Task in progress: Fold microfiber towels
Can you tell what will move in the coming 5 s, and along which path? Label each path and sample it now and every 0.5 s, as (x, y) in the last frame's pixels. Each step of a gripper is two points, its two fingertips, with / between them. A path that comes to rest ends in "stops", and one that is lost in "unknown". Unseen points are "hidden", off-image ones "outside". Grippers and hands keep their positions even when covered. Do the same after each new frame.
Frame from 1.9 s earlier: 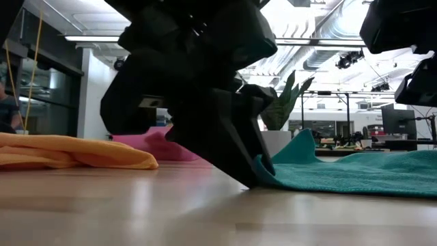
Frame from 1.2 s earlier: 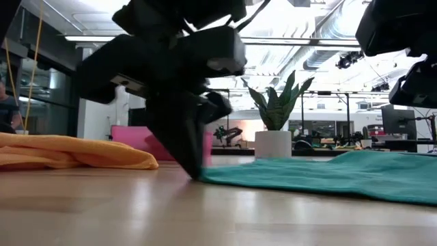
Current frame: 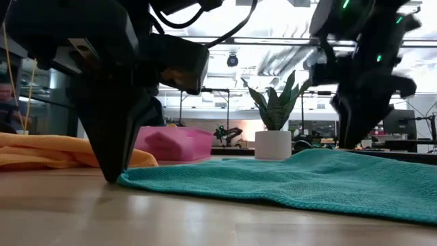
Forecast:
robot's left gripper: (96, 162)/(96, 162) (95, 163)/(95, 163) (109, 162)/(109, 162) (112, 162)/(112, 162) (113, 162)/(113, 162) (116, 162)/(116, 162) (123, 161)/(123, 161) (126, 161)/(126, 161) (127, 161)/(127, 161) (122, 161)/(122, 161) (120, 161)/(120, 161)
robot's right gripper: (346, 148)/(341, 147) (321, 154)/(316, 156) (301, 165)/(301, 165) (318, 153)/(318, 153) (276, 108)/(276, 108) (343, 129)/(343, 129) (355, 140)/(360, 152) (336, 132)/(346, 155) (308, 113)/(314, 132) (268, 144)/(275, 159) (281, 103)/(282, 114)

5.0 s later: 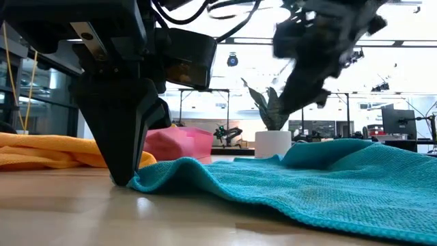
robot's left gripper: (120, 161)/(120, 161) (121, 160)/(121, 160) (126, 160)/(126, 160) (128, 159)/(128, 159) (130, 159)/(130, 159) (131, 159)/(131, 159) (134, 159)/(134, 159) stops
robot's right gripper: (281, 103)/(282, 114) (389, 132)/(380, 139) (365, 155)/(352, 155) (323, 142)/(311, 141) (322, 140)/(311, 139) (364, 130)/(357, 140) (353, 141)/(360, 157) (341, 144)/(353, 162) (324, 131)/(335, 150) (320, 139)/(327, 149) (322, 137)/(322, 138)

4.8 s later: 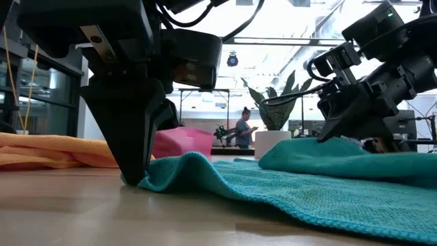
teal microfiber towel: (314, 186) (317, 180) (320, 173) (315, 173) (308, 174) stops
robot's left gripper: (137, 159)/(137, 159) (133, 159)/(133, 159) (162, 155)/(162, 155) (169, 154)/(169, 154) (182, 141)/(182, 140) (141, 118)/(128, 96) (191, 76)/(178, 64) (174, 121)/(157, 118) (173, 132)/(156, 132) (177, 133)/(165, 133) (172, 142)/(160, 142)
robot's right gripper: (318, 142)/(319, 143) (343, 133)/(343, 133) (357, 137)/(357, 137) (355, 135)/(363, 141) (344, 100)/(355, 110) (345, 97)/(355, 107) (349, 65)/(352, 82) (374, 59)/(375, 81) (365, 67)/(368, 87) stops

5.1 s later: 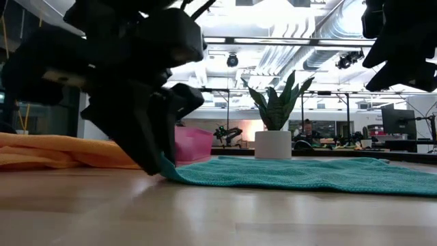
teal microfiber towel: (306, 174) (306, 174) (306, 174) (306, 174) (306, 174) (307, 174) (308, 135) (313, 138) (314, 151) (315, 158) (315, 160)
robot's left gripper: (167, 147)/(155, 147) (162, 149)/(161, 149) (164, 148)/(164, 148) (164, 148)/(164, 148) (164, 148)/(164, 148) (161, 148)/(161, 148) (148, 89)/(148, 89) (195, 64)/(195, 64) (215, 95)/(215, 95) (220, 118)/(220, 118) (219, 128)/(219, 128)
robot's right gripper: (364, 67)/(368, 87) (389, 57)/(383, 82) outside outside outside outside outside outside (412, 130)/(412, 130) (388, 135)/(388, 135) (383, 137)/(383, 137)

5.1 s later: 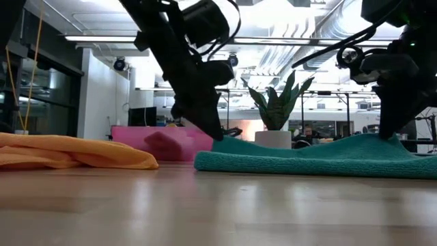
teal microfiber towel: (315, 160) (315, 164) (315, 165) (315, 165) (315, 165) (315, 165) (320, 165) (329, 164) stops
robot's left gripper: (219, 128)/(219, 128) (220, 126)/(223, 126) (222, 107)/(227, 102) (226, 115)/(228, 109) (225, 116)/(229, 111) (225, 116)/(229, 110) (224, 116)/(229, 110) (223, 116)/(228, 110) (221, 117)/(226, 112) (234, 117)/(239, 114) (237, 134)/(237, 134)
robot's right gripper: (383, 137)/(383, 137) (376, 135)/(381, 137) (374, 122)/(385, 127) (388, 144)/(388, 146) (394, 156)/(391, 156) (389, 161)/(386, 160) (369, 150)/(369, 150) (360, 146)/(360, 146) (368, 157)/(368, 157) stops

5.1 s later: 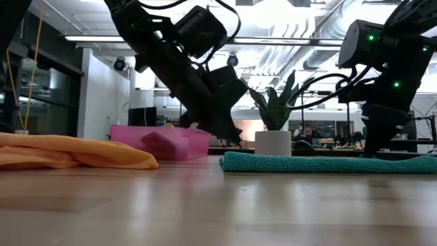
robot's left gripper: (236, 135)/(236, 135) (231, 132)/(231, 132) (227, 112)/(227, 112) (241, 74)/(241, 74) (247, 133)/(252, 132) (237, 152)/(241, 153) (229, 138)/(228, 140) (229, 153)/(229, 158) (224, 159)/(224, 160) stops
robot's right gripper: (366, 156)/(366, 156) (371, 157)/(371, 157) (369, 149)/(371, 148) (353, 101)/(354, 108) (374, 112)/(371, 117) (374, 113)/(372, 118) (374, 113)/(372, 118) (371, 110)/(370, 116) (428, 132)/(405, 134) outside/(419, 168) outside/(430, 172)

